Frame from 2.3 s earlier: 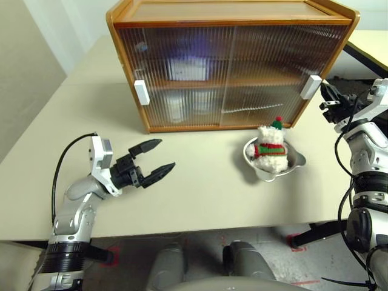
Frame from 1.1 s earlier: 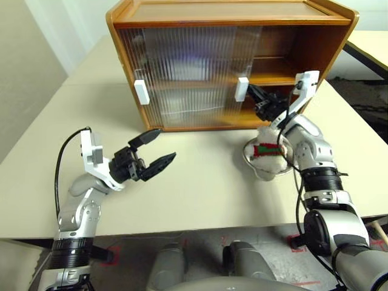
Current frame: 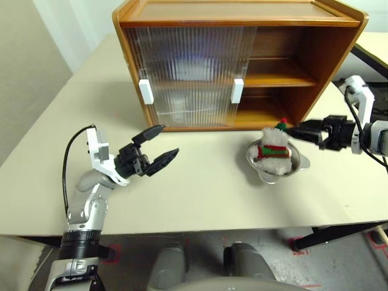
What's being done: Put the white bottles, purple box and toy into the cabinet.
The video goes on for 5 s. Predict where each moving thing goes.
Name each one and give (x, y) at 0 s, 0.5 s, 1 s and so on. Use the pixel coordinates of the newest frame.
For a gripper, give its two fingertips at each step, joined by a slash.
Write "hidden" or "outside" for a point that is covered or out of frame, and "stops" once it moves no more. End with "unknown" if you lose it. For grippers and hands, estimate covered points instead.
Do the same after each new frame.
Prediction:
ribbed glass sliding door: (198, 76) (202, 76) (204, 76) (205, 75) (204, 75) (206, 75) (213, 76) (211, 76) (210, 76) stops
white plush snowman toy: (273, 152) (275, 152) (278, 152) (290, 94) (297, 61) (293, 59) (290, 63) (288, 63) (286, 63) stops
steel bowl: (275, 159) (277, 160) (278, 160) (279, 160) (278, 159) (280, 160) (285, 162) (283, 161) (280, 159) (277, 157) (276, 132)
left gripper: (165, 126)/(179, 149) (166, 127)/(181, 151) (170, 129)/(184, 153) (170, 129)/(184, 153) (169, 129)/(183, 153) (168, 129)/(182, 153) (169, 130)/(182, 154) (169, 130)/(183, 155) stops
right gripper: (284, 132)/(290, 130) (274, 155)/(279, 154) (270, 150)/(273, 152) (286, 94)/(288, 95) (294, 60)/(296, 62) (299, 61)/(302, 61) (319, 76)/(326, 73) (312, 105)/(318, 105) (306, 134)/(310, 138) (300, 157)/(303, 162) (299, 137)/(300, 140)

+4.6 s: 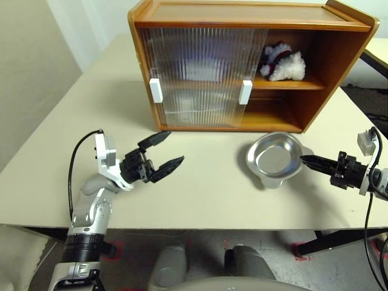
ribbed glass sliding door: (207, 76) (207, 77) (205, 76) (206, 76) (206, 76) (205, 77) (204, 77) (205, 77) (210, 76) (223, 77) (242, 77)
steel bowl: (276, 158) (276, 126) (271, 112) (267, 108) (266, 102) (265, 101) (266, 102) (268, 103) stops
right gripper: (299, 157)/(302, 161) (299, 132)/(299, 135) (289, 119)/(289, 122) (282, 114)/(282, 118) (280, 107)/(279, 111) (272, 112)/(270, 115) (259, 123)/(258, 126) (243, 117)/(242, 119) (234, 98)/(233, 101) (246, 90)/(245, 92) (265, 85)/(263, 86)

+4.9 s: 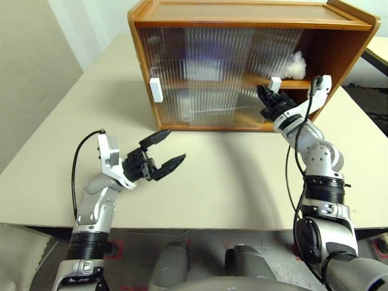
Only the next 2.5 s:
ribbed glass sliding door: (236, 77) (264, 77) (284, 77) (283, 76) (288, 78) (290, 78)
left gripper: (171, 130)/(186, 155) (172, 130)/(187, 155) (173, 129)/(188, 154) (170, 132)/(184, 157) (122, 127)/(143, 138) (84, 133)/(112, 132)
right gripper: (259, 85)/(257, 87) (290, 84)/(288, 85) (314, 85)/(311, 87) (300, 90)/(298, 93) (313, 132)/(297, 134) (361, 132)/(343, 128)

